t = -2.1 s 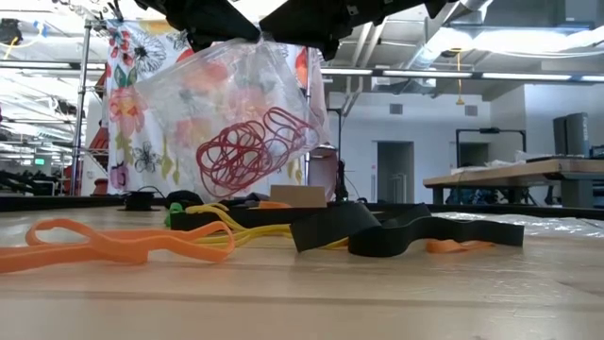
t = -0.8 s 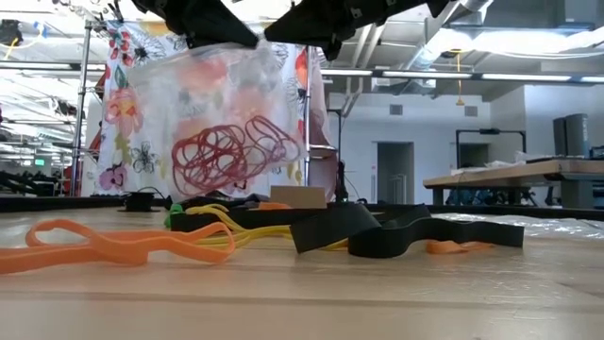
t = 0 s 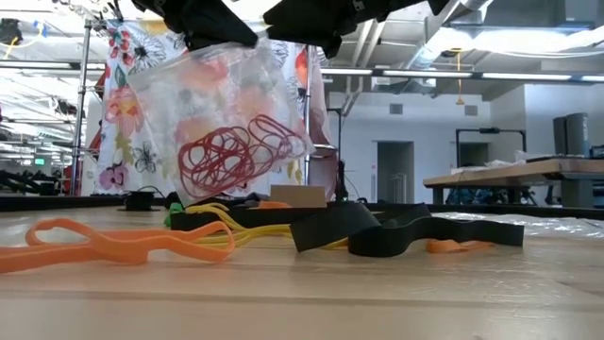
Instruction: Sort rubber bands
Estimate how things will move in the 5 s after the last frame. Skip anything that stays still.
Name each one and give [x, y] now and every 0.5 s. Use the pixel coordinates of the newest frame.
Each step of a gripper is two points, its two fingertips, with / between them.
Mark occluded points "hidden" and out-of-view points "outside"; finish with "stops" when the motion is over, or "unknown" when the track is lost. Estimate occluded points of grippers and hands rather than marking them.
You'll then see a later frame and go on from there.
clear zip bag of red rubber bands: [223, 118] [228, 113] [230, 111] [230, 111] [230, 111] [230, 111] [230, 111] [229, 113] [225, 116] [222, 120] [231, 105]
robot's right gripper: [265, 21]/[267, 34] [263, 19]/[266, 35] [263, 22]/[264, 28] [262, 20]/[262, 20] [261, 14]/[263, 25] [263, 20]/[265, 31] [264, 26]/[265, 28] [265, 28]/[265, 28] [265, 31]/[265, 31] [265, 31]/[265, 31] [316, 13]/[316, 13]

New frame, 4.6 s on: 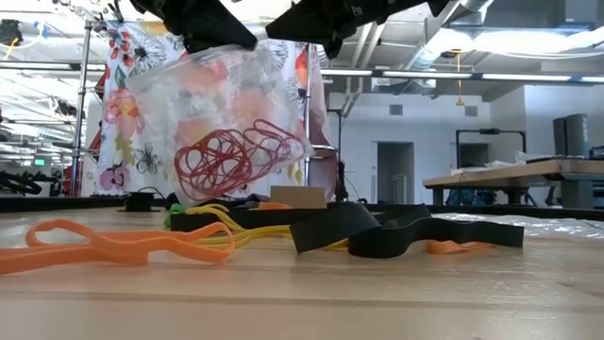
clear zip bag of red rubber bands: [221, 121] [233, 101] [246, 90] [258, 97] [266, 106] [269, 104] [275, 111] [282, 118] [287, 123] [290, 125] [292, 126]
robot's left gripper: [255, 46]/[255, 45] [261, 27]/[261, 26] [287, 34]/[287, 33] [305, 43]/[305, 42] [314, 45]/[314, 44] [317, 43]/[317, 42] [314, 46]/[314, 45] [308, 50]/[309, 50] [309, 51]/[310, 48] [317, 51]/[321, 39] [310, 59]/[315, 48]
robot's right gripper: [268, 29]/[268, 29] [328, 20]/[328, 20] [322, 30]/[322, 30] [322, 39]/[318, 51] [322, 43]/[318, 58] [320, 50]/[319, 52] [319, 46]/[319, 46] [318, 51]/[318, 51] stops

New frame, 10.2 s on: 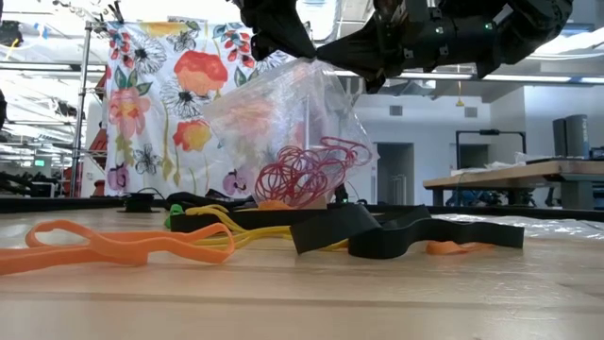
clear zip bag of red rubber bands: [289, 132] [286, 131] [287, 131] [288, 131] [290, 130] [292, 129] [291, 130] [292, 129] [303, 124] [327, 112] [350, 100]
robot's left gripper: [308, 61]/[308, 60] [302, 63]/[303, 62] [294, 70]/[294, 70] [302, 59]/[302, 59] [305, 57]/[305, 57] [307, 54]/[307, 54] [307, 55]/[307, 55] [300, 59]/[300, 59] [293, 62]/[293, 62] stops
robot's right gripper: [317, 50]/[317, 50] [316, 48]/[316, 48] [318, 40]/[318, 40] [314, 31]/[311, 45] [314, 34]/[312, 51] [313, 40]/[311, 48] [312, 51]/[312, 52] [313, 54]/[313, 54] [322, 37]/[322, 37] [342, 29]/[342, 29] [369, 22]/[369, 22]

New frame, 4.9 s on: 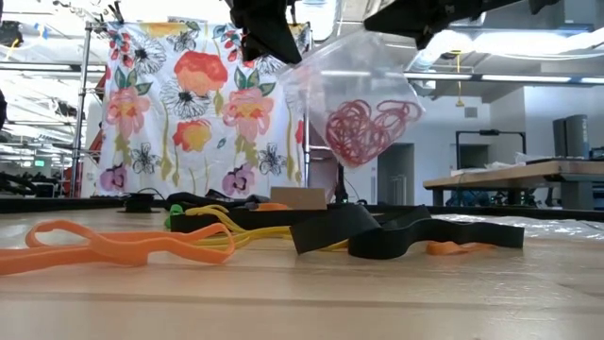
clear zip bag of red rubber bands: [350, 98] [350, 108] [337, 108] [308, 93] [297, 91] [294, 95] [291, 95] [278, 91] [221, 81] [164, 72] [52, 87]
robot's left gripper: [292, 65]/[292, 64] [292, 65]/[292, 65] [287, 62]/[287, 62] [256, 24]/[256, 24] [245, 28]/[245, 28] [251, 35]/[250, 33] [293, 42]/[293, 27] [293, 58]/[294, 45] [289, 55]/[289, 55] [200, 28]/[200, 28] [33, 11]/[33, 11]
robot's right gripper: [365, 22]/[365, 22] [371, 22]/[371, 22] outside [311, 13]/[309, 20] [310, 38]/[308, 43] [314, 48]/[314, 48] [311, 45]/[311, 45] [311, 45]/[311, 45] [317, 38]/[316, 43] [371, 13]/[368, 20] [396, 49]/[392, 57]

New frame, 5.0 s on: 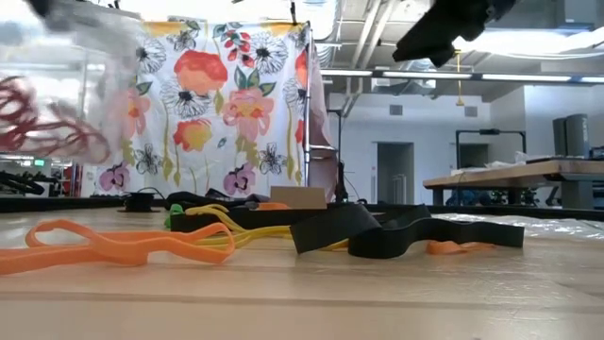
clear zip bag of red rubber bands: [52, 87] [38, 161] [87, 170] [90, 172] [80, 210] stops
empty clear zip bag: [517, 226] [517, 226] [517, 226] [517, 226] [517, 226] [517, 226] [517, 226] [517, 226] [501, 220] [440, 214] [378, 208]
robot's left gripper: [33, 11]/[33, 11] [65, 125]/[65, 125] [112, 137]/[112, 137] [117, 137]/[115, 137] [156, 95]/[156, 94] [211, 100]/[210, 91] [265, 123]/[265, 119] [268, 136]/[267, 134] [270, 137]/[269, 134] [281, 82]/[282, 73] [294, 58]/[295, 42]
robot's right gripper: [396, 49]/[392, 57] [392, 63]/[387, 69] [390, 74]/[386, 79] [391, 76]/[387, 81] [382, 67]/[380, 72] [464, 132]/[462, 138] [478, 202]/[478, 199] [481, 211]/[477, 210] [451, 214]/[451, 213] [370, 93]/[370, 93] [311, 60]/[311, 60]

